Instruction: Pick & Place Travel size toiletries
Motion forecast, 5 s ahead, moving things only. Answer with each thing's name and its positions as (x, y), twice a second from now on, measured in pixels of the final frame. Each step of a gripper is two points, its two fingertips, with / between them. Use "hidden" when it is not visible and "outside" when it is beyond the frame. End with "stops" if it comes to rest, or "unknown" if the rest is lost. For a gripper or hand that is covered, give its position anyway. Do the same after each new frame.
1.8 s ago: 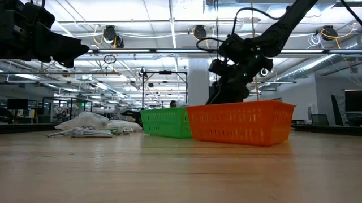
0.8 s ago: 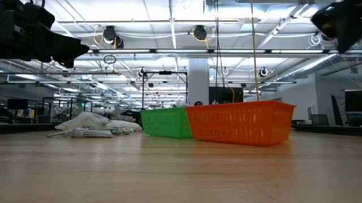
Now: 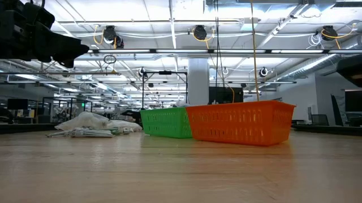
wrapped green toothbrush: hidden hidden hidden hidden (262, 44) (234, 67) (206, 90) (206, 95) (211, 103) hidden hidden
robot's right gripper: outside outside outside (340, 58)/(334, 59) (261, 39)/(258, 40) (225, 55)/(224, 55) (215, 85)/(215, 85) (215, 91)/(215, 91) (220, 98)/(219, 97) (221, 98)/(219, 97) (217, 76)/(215, 75)

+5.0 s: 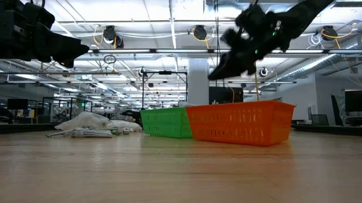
robot's right gripper: (217, 76)/(215, 75) (265, 7)/(250, 12) outside outside outside outside outside outside outside outside outside

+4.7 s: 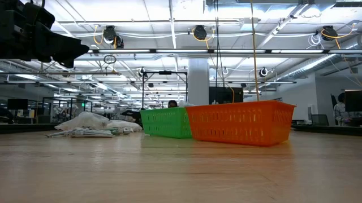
robot's right gripper: outside outside (309, 21)/(309, 21) (247, 60)/(247, 60) (246, 74)/(246, 74) (262, 38)/(253, 44) outside outside outside outside outside

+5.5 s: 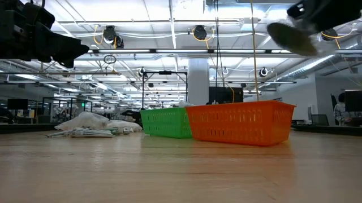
wrapped dark oval brush: (295, 39) (255, 71) (251, 96) (251, 97) hidden hidden hidden hidden hidden hidden hidden
robot's right gripper: (299, 35)/(299, 35) (261, 64)/(261, 64) (261, 88)/(261, 88) (261, 89)/(261, 88) (264, 87)/(259, 85) (301, 26)/(281, 33) outside outside outside outside outside

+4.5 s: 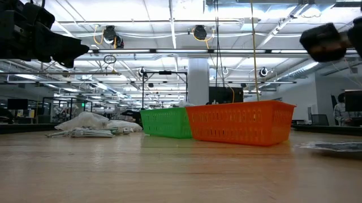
wrapped black oval brush: (340, 147) (339, 147) (338, 147) (341, 146) (354, 132) (324, 67) (277, 40) (272, 71) (267, 102) (265, 107) (262, 111)
robot's right gripper: outside outside outside outside outside outside (273, 5)/(273, 5) (265, 65)/(265, 65) (268, 75)/(268, 75) (264, 82)/(264, 82) (253, 82)/(253, 82)

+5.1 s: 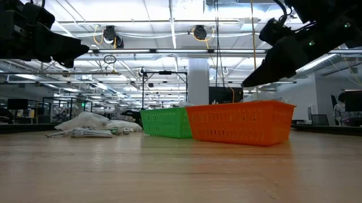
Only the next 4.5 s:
robot's left gripper: (90, 49)/(82, 44) (90, 49)/(82, 44) (90, 49)/(82, 44) (90, 49)/(82, 44) (90, 49)/(82, 44) (90, 48)/(82, 43) (90, 33)/(83, 26) (90, 33)/(83, 25) (94, 44)/(91, 33) (96, 69)/(101, 65)
robot's right gripper: (250, 78)/(250, 79) (271, 81)/(268, 81) (278, 99)/(277, 98) (260, 83)/(259, 83) (298, 17)/(292, 25) outside outside/(313, 0) (322, 1)/(312, 6) (313, 14)/(305, 19) (313, 14)/(305, 19)

